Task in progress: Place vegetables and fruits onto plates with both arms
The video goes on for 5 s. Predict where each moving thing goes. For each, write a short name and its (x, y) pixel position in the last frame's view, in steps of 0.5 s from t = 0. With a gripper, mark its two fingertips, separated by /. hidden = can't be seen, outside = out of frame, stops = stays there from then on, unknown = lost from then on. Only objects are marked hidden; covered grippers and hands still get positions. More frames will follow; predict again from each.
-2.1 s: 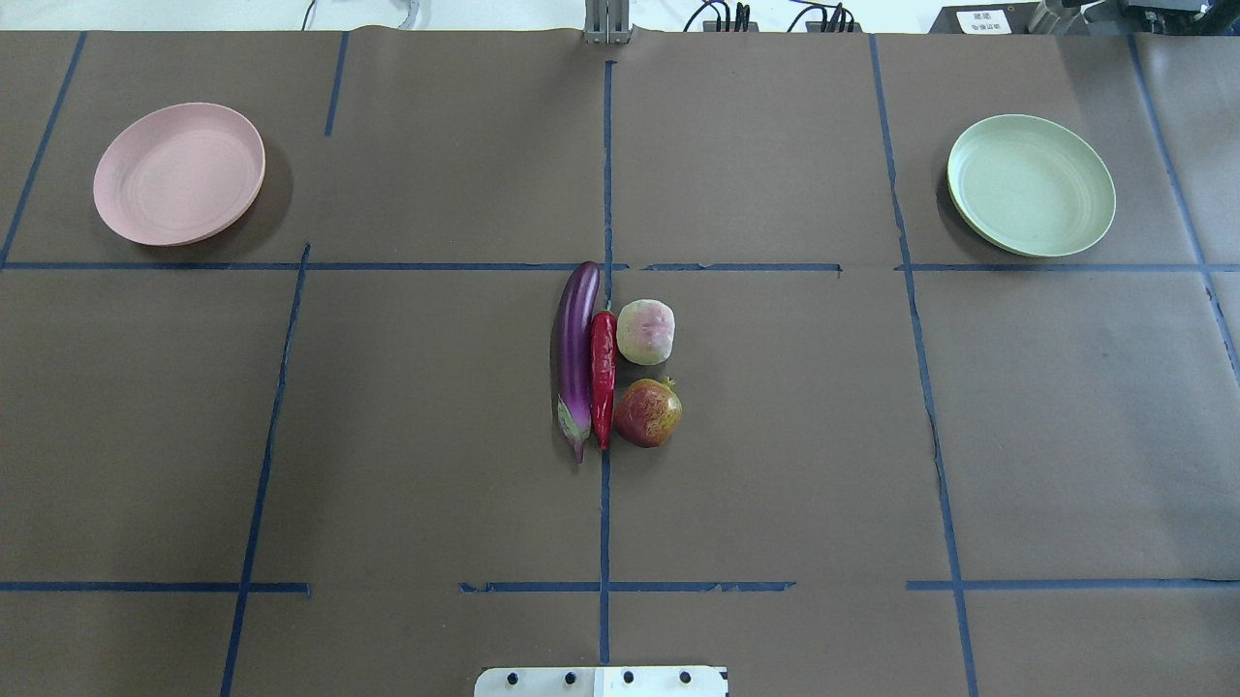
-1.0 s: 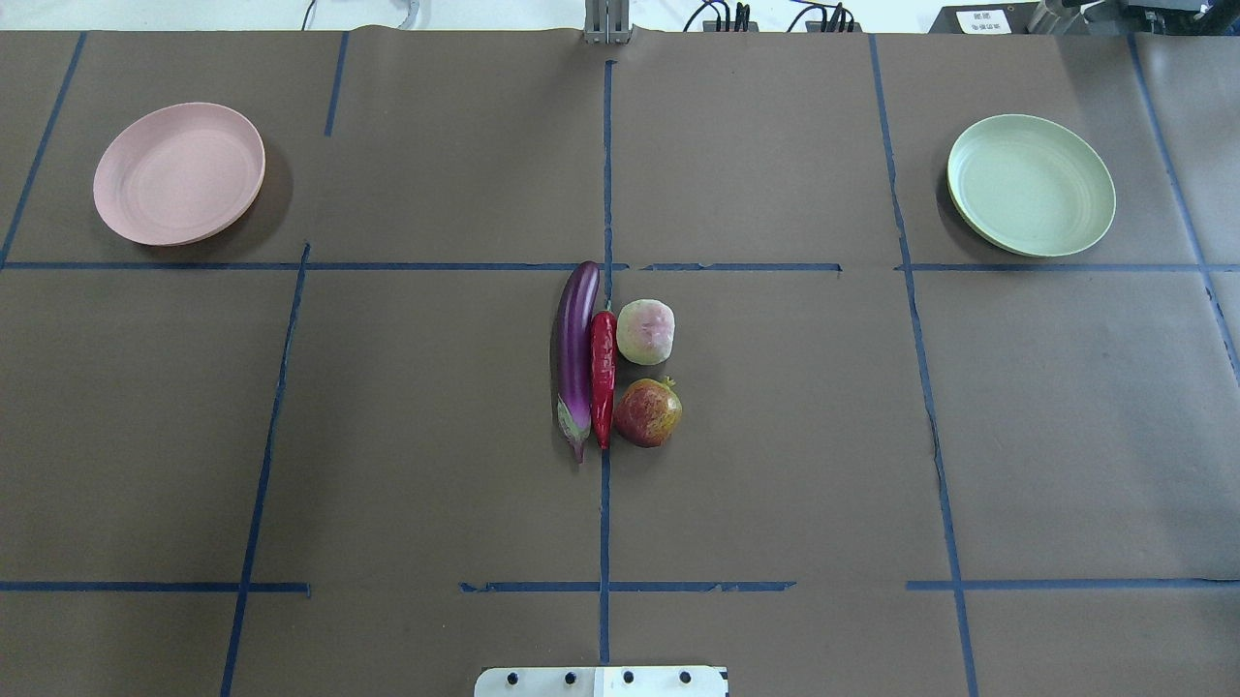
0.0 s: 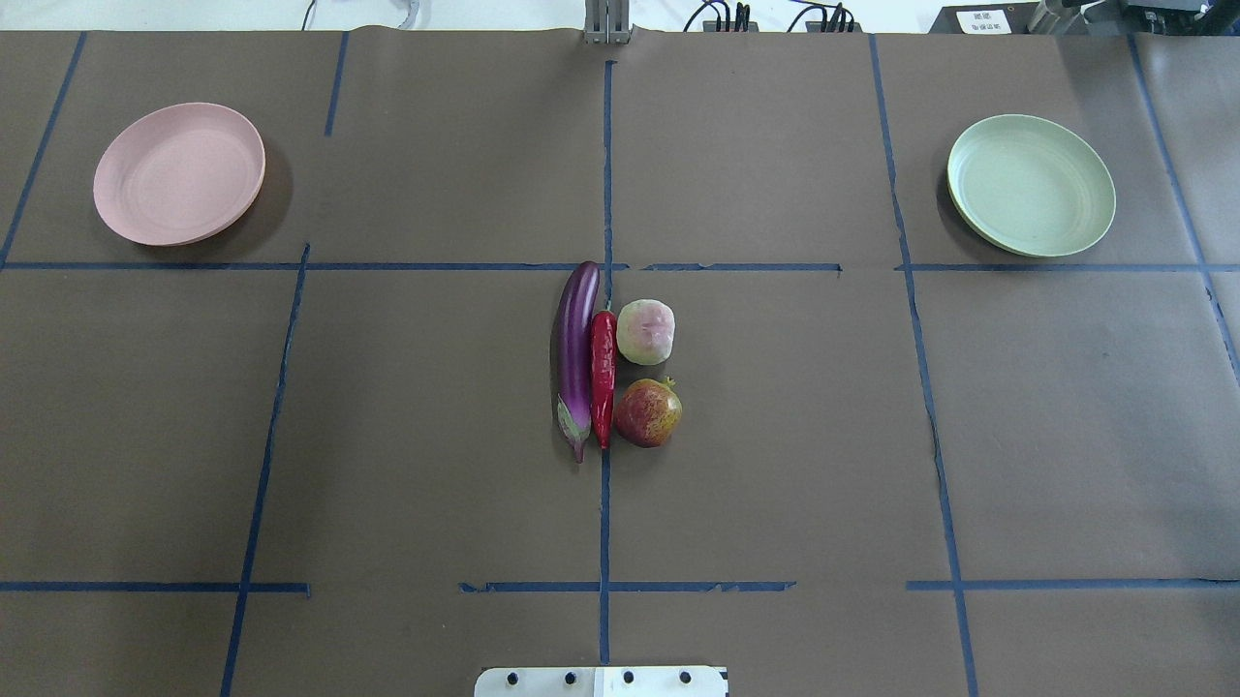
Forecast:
red pomegranate: (647, 412) (647, 412) (647, 412) (647, 412) (647, 412) (647, 412) (647, 409) (700, 393) (795, 371) (927, 294) (972, 257)
robot's left gripper: outside outside outside outside outside outside outside outside outside outside (199, 303)/(265, 314)
robot's right gripper: outside outside (990, 317)/(1064, 318) (753, 363)/(831, 385) (633, 392)/(706, 423) (614, 400)/(684, 429) (613, 393)/(678, 420) (652, 385)/(706, 406) (758, 365)/(819, 375) (893, 284)/(956, 278) (982, 211)/(1042, 199)

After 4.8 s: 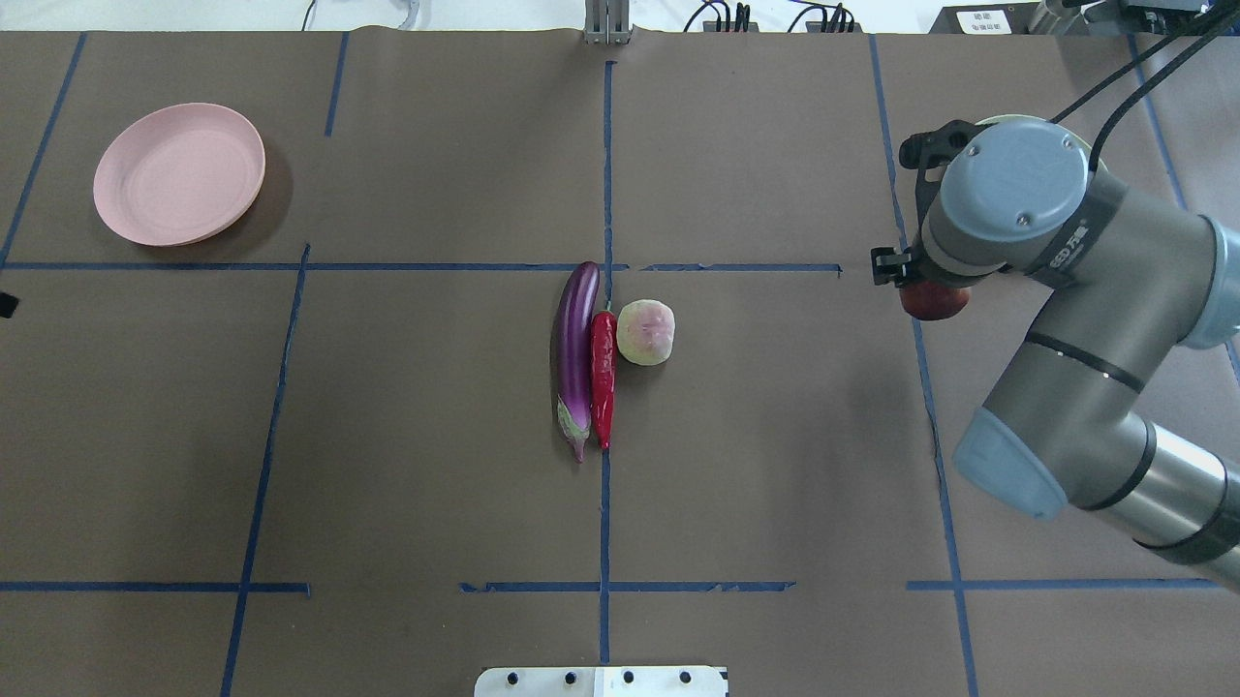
purple eggplant: (577, 356) (577, 356) (577, 356) (577, 356) (577, 356) (576, 356) (501, 310) (389, 240) (277, 170) (191, 146) (143, 155)
red pomegranate: (934, 288) (1017, 221) (1056, 196) (1058, 213) (1064, 219) (1066, 206) hidden hidden hidden hidden (1066, 199)
robot's left gripper: (77, 286)/(144, 300) (324, 331)/(394, 341) (440, 366)/(511, 369) (506, 399)/(569, 400) (539, 414)/(592, 413) (551, 427)/(591, 426) (541, 379)/(560, 377) (389, 273)/(406, 269) (241, 214)/(259, 209) (155, 207)/(174, 206) (128, 214)/(170, 213)
robot's right gripper: (944, 243)/(1005, 233) (1009, 194)/(1066, 182) (1028, 190)/(1085, 178) (1025, 166)/(1099, 157) (1009, 155)/(1077, 154) (996, 149)/(1065, 152) (911, 163)/(980, 180) (804, 228)/(874, 255) (737, 271)/(808, 299) (673, 311)/(745, 340) (638, 319)/(707, 349)

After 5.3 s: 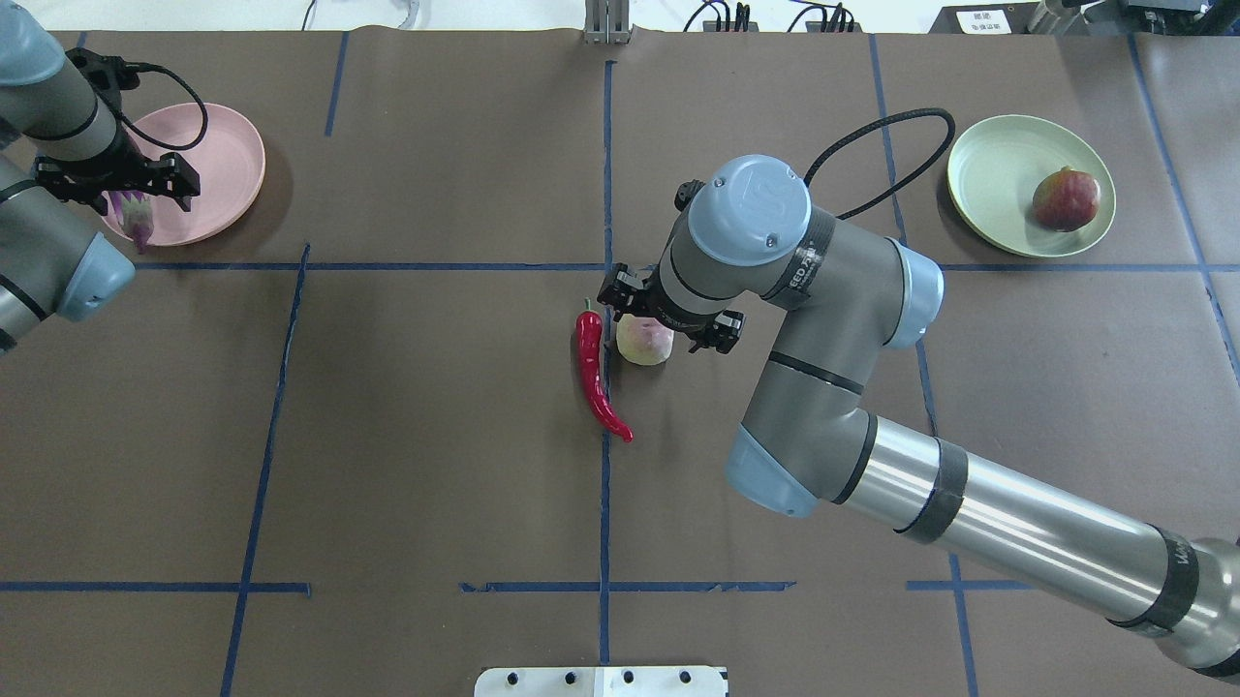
red chili pepper: (595, 376) (595, 376) (595, 376) (595, 376) (595, 376) (595, 376) (595, 376) (595, 376) (589, 360) (484, 287) (306, 185)
pale peach: (645, 331) (645, 331) (645, 331) (703, 297) (825, 224) (896, 196) (954, 179) (1012, 162) (1026, 159) stops
robot's left gripper: (107, 210)/(184, 208) (108, 209)/(185, 206) (114, 203)/(192, 200) (190, 213)/(264, 207) (355, 275)/(425, 266) (452, 317)/(522, 310) (509, 342)/(579, 338) (547, 361)/(611, 359) (568, 366)/(612, 364) (489, 280)/(507, 277) (283, 171)/(302, 166)
robot's right gripper: (622, 317)/(690, 345) (616, 322)/(682, 347) (613, 322)/(677, 345) (635, 305)/(686, 324) (777, 223)/(832, 233) (941, 159)/(998, 162) (1006, 151)/(1063, 153) (1006, 152)/(1063, 154) (992, 140)/(1065, 142) (987, 138)/(1058, 148) (1010, 166)/(1081, 181)

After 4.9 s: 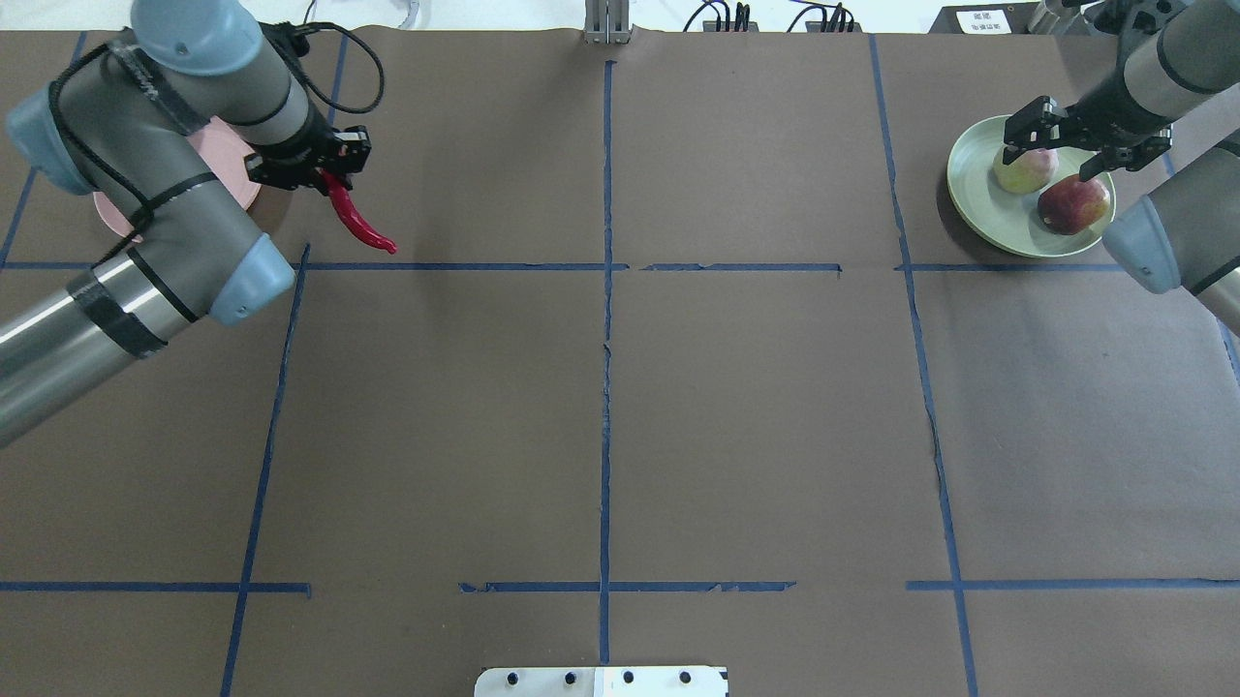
red chili pepper: (343, 197) (210, 158) (188, 170) (184, 182) stops
robot's left gripper: (322, 189)/(341, 184) (183, 142)/(203, 139) (162, 143)/(210, 140) (127, 131)/(200, 129) outside/(42, 123) outside outside outside outside outside outside
robot's right gripper: (1006, 161)/(1077, 176) (1013, 172)/(1084, 188) (1001, 168)/(1071, 186) (1039, 140)/(1109, 164) (1148, 140)/(1229, 151) outside outside outside outside stops

